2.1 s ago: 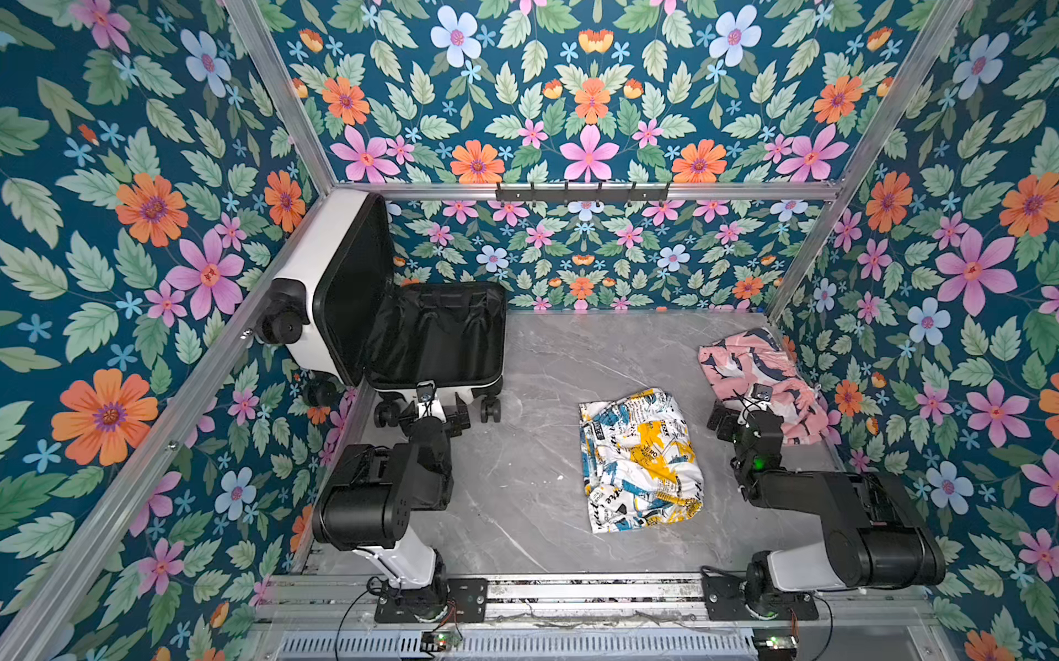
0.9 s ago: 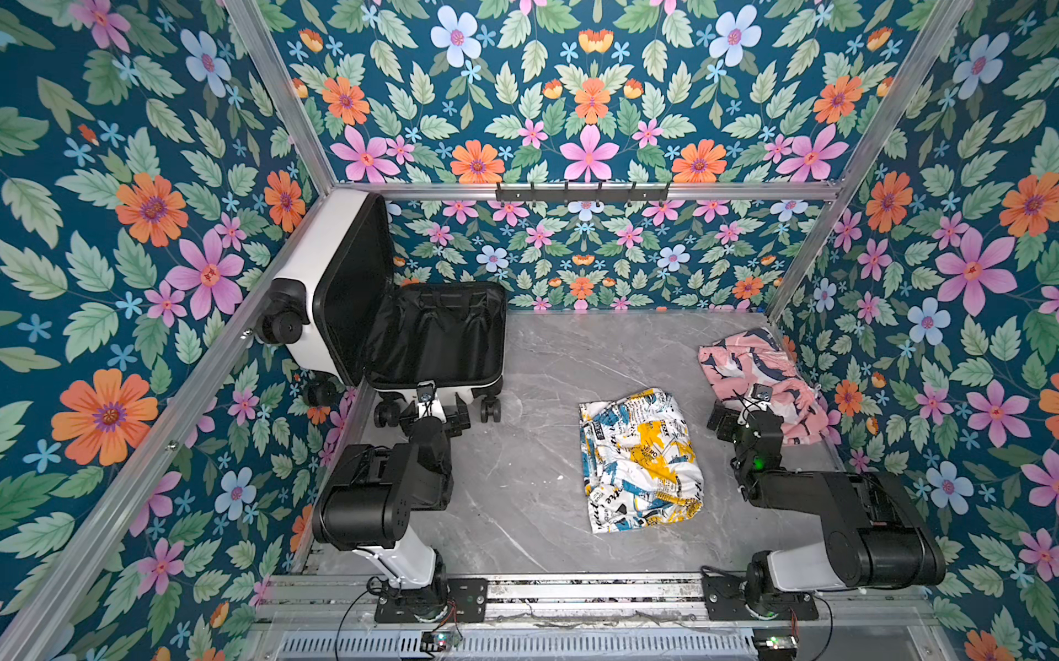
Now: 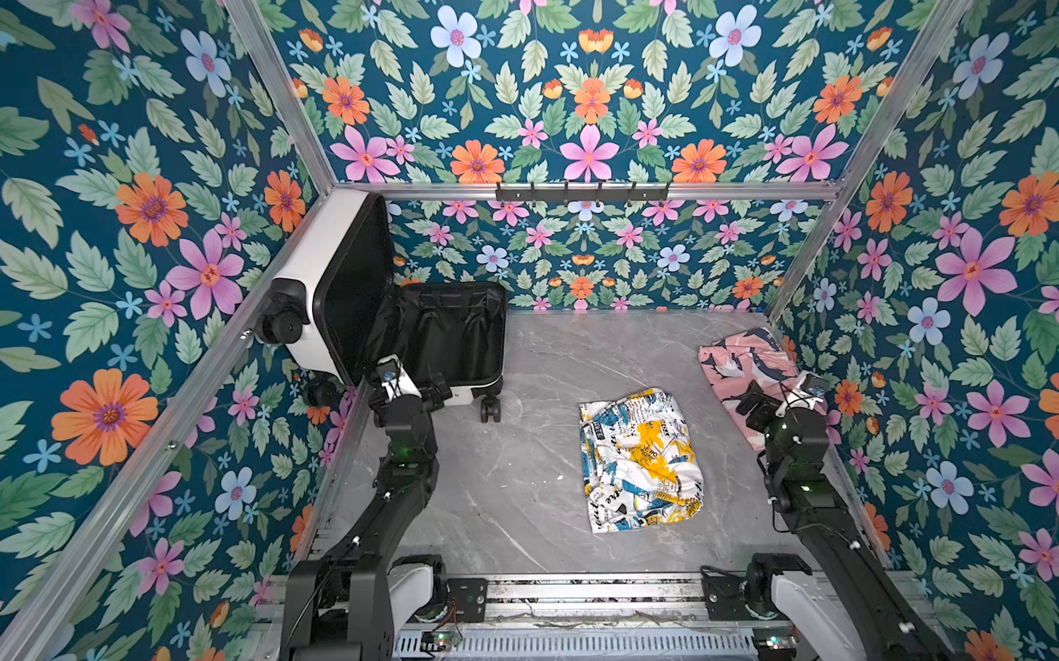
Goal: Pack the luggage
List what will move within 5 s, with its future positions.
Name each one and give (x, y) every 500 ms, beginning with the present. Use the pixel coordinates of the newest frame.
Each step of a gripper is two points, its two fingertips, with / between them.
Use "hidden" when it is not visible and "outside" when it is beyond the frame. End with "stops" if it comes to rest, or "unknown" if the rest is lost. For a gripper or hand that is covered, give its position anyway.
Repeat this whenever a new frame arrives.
white, yellow and blue printed garment: (640, 461) (640, 461) (640, 461) (641, 461) (642, 460) (639, 441) (586, 394) (539, 372) (498, 358) (457, 343) (444, 343)
robot's left gripper: (384, 381)/(427, 364) (467, 384)/(494, 366) (556, 466)/(583, 450) (587, 459)/(611, 443) (608, 457)/(616, 453) (613, 440)/(615, 439) (573, 377)/(575, 376) (479, 337)/(481, 336) (435, 314)/(437, 313) (424, 316)/(427, 315) (415, 340)/(433, 330)
robot's right gripper: (752, 383)/(796, 401) (726, 410)/(750, 431) (684, 443)/(708, 471) (671, 450)/(694, 478) (667, 455)/(678, 470) (657, 438)/(658, 439) (607, 391)/(607, 391) (529, 348)/(529, 348) (486, 330)/(486, 331) (480, 333)/(482, 335) (474, 317)/(491, 335)

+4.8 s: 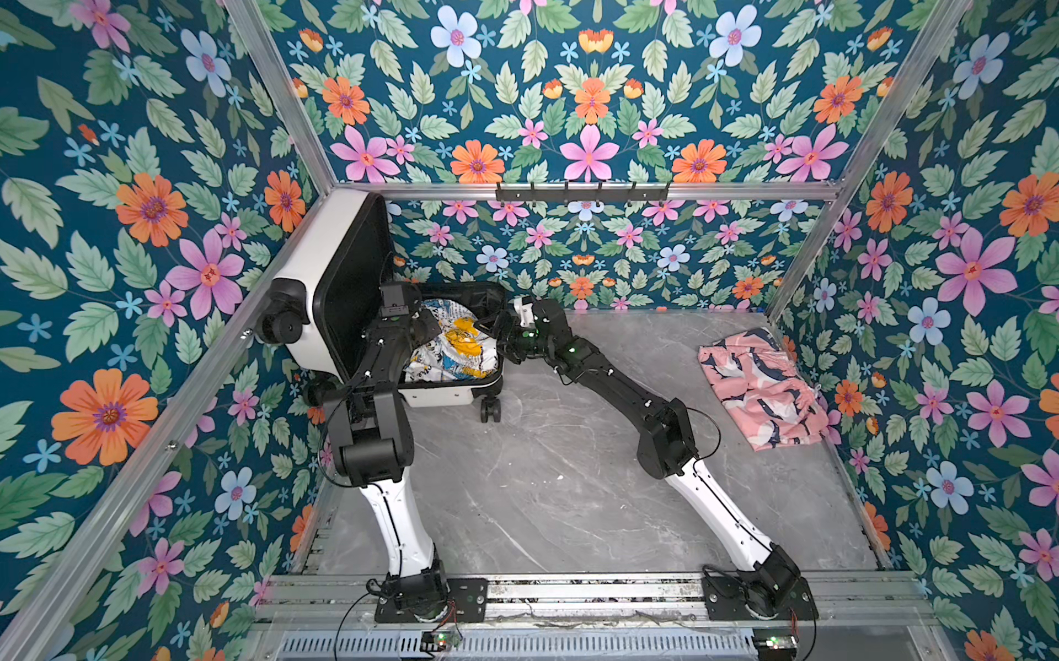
pink patterned shorts: (766, 390) (766, 390) (766, 390) (766, 390) (766, 390) (762, 392) (705, 403) (638, 412) (627, 412) stops
robot's left gripper: (425, 330)/(428, 329) (393, 340)/(425, 322) (411, 336)/(448, 314) (516, 384)/(548, 367) (512, 371)/(539, 352) (511, 363)/(533, 346) (489, 353)/(520, 333) (520, 373)/(542, 356) (561, 399)/(581, 385) (570, 413)/(588, 400) (581, 406)/(590, 400)
robot's right gripper: (475, 323)/(491, 342) (488, 305)/(509, 320) (633, 333)/(656, 345) (706, 388)/(737, 396) (711, 393)/(740, 398) (726, 395)/(727, 395) (652, 392)/(653, 392) (586, 379)/(594, 386) (655, 375)/(676, 398) (665, 405)/(686, 427) (650, 403)/(662, 417)

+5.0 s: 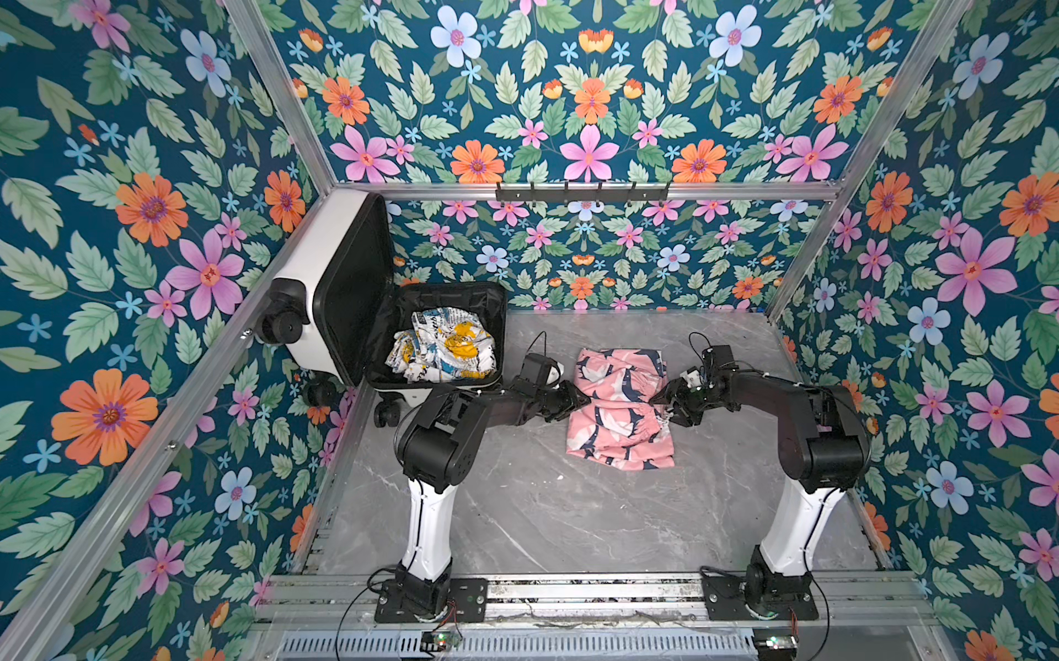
pink patterned shorts: (620, 410) (602, 400) (554, 360) (485, 332) (456, 333) (448, 339) stops
robot's left gripper: (581, 406)/(590, 400) (582, 383)/(584, 381) (545, 333)/(547, 332) (465, 304)/(466, 304) (431, 311)/(432, 311) (411, 328)/(411, 328) (395, 333)/(407, 330) (387, 320)/(410, 309) (477, 349)/(489, 336) (501, 344)/(507, 331) (490, 346)/(496, 332)
robot's right gripper: (650, 403)/(662, 417) (637, 396)/(637, 396) (580, 343)/(581, 344) (509, 306)/(509, 306) (490, 313)/(494, 322) (499, 294)/(508, 318) (524, 305)/(537, 328) (551, 321)/(565, 340) (592, 362)/(611, 377) (603, 373)/(624, 387) (609, 373)/(630, 387)

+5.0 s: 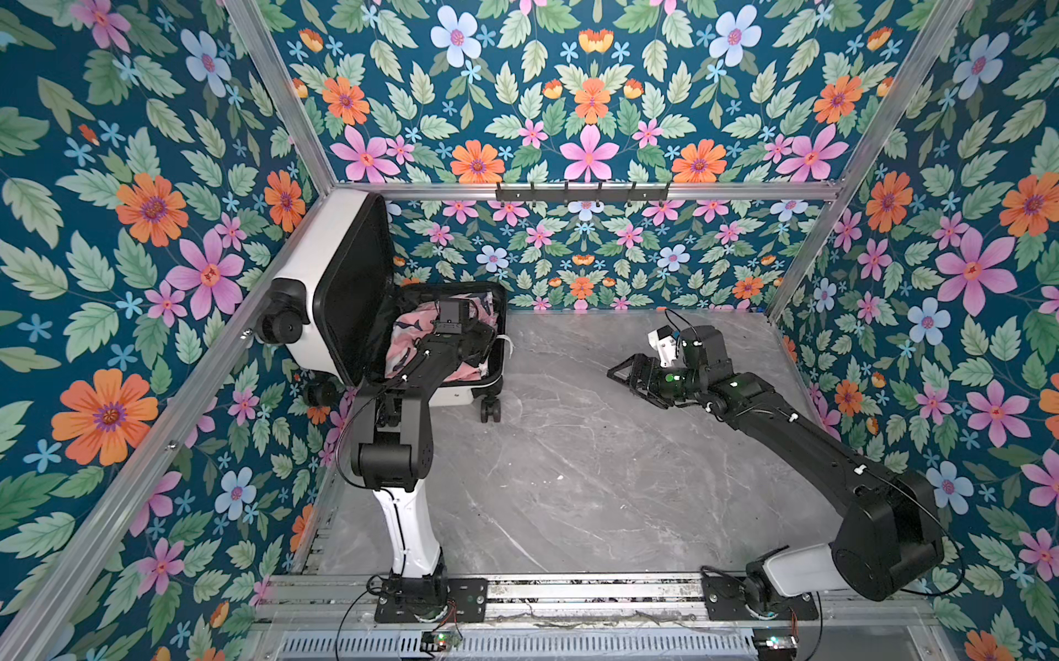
robot's left gripper: (490, 346)/(496, 332) (493, 330)/(494, 327) (476, 317)/(476, 315) (457, 323)/(456, 318) (450, 349)/(449, 324) (436, 352)/(453, 332) (355, 311)/(385, 299) (326, 288)/(356, 279) (304, 278)/(336, 271) (310, 282)/(328, 282) (341, 286)/(344, 287)
robot's right gripper: (609, 373)/(630, 387) (610, 375)/(630, 390) (609, 379)/(630, 394) (611, 382)/(632, 397) (614, 373)/(636, 387) (613, 364)/(637, 376) (583, 378)/(606, 388) (571, 379)/(594, 391) (560, 381)/(584, 394) (548, 381)/(572, 393) (550, 384)/(573, 396)

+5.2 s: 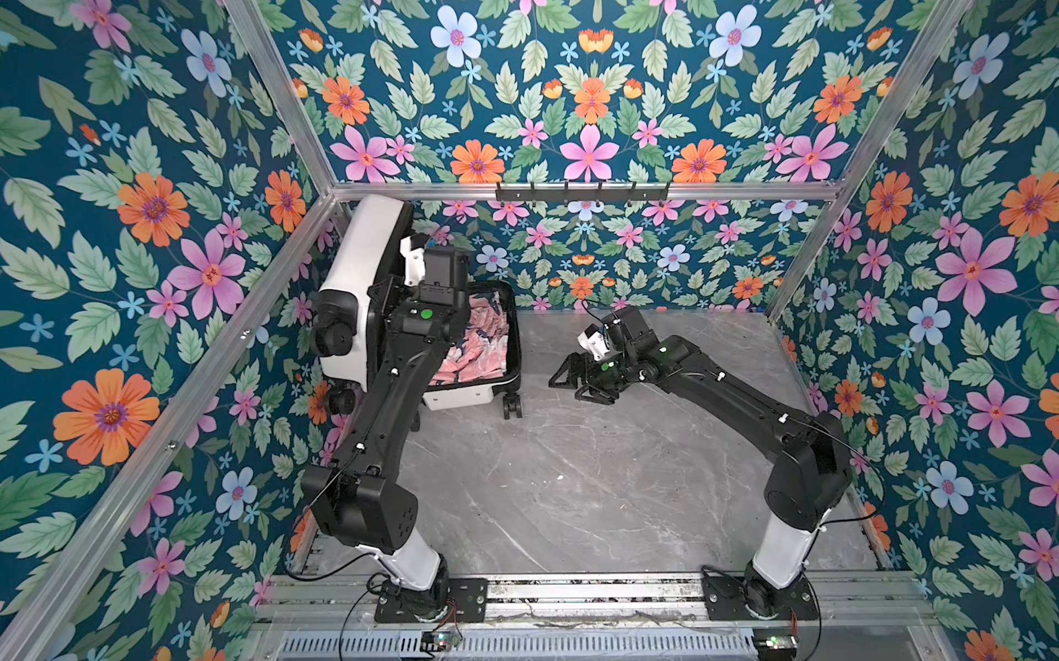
white wheeled suitcase: (414, 319) (459, 332) (484, 348) (488, 350) (491, 349) (494, 347) (516, 354) (552, 378) (578, 379) (602, 373) (617, 380)
pink patterned shorts: (458, 340) (480, 345) hidden hidden hidden hidden hidden hidden hidden hidden hidden
robot's left gripper: (375, 290)/(378, 291) (480, 313)/(483, 314) (530, 311)/(578, 317) (370, 375)/(406, 345) (374, 407)/(391, 370) (413, 381)/(423, 349) (439, 374)/(452, 346) (466, 400)/(484, 372) (507, 404)/(527, 377) (517, 397)/(536, 370) (500, 394)/(523, 366)
robot's right gripper: (550, 383)/(574, 395) (571, 394)/(595, 406) (593, 393)/(618, 406) (584, 357)/(608, 372) (575, 342)/(593, 361) (559, 326)/(567, 347) (568, 335)/(574, 355) (605, 371)/(612, 392) (648, 383)/(657, 405) (657, 368)/(667, 391) (695, 374)/(708, 400)

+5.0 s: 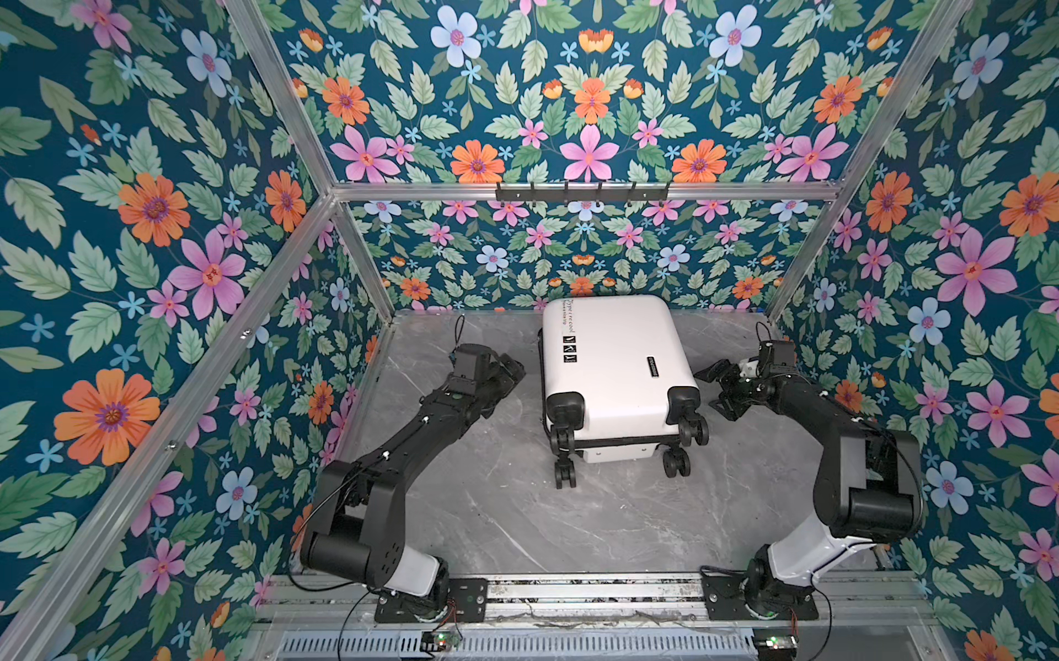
robot's left gripper: (500, 394)/(523, 366) (463, 389)/(499, 371) (483, 426)/(507, 421) (500, 453)/(518, 449) (521, 444)/(537, 444) (536, 436)/(549, 439) (534, 430)/(543, 433) (538, 429)/(547, 434) (544, 430)/(544, 430) (549, 440)/(549, 440) (550, 442)/(550, 442)
robot's right gripper: (695, 374)/(708, 400) (723, 372)/(750, 398) (686, 422)/(717, 435) (670, 438)/(707, 441) (677, 436)/(705, 434) (685, 432)/(701, 432) (685, 430)/(701, 430) (686, 429)/(702, 428) (687, 429)/(703, 429) (678, 427)/(708, 429) (651, 433)/(684, 440)

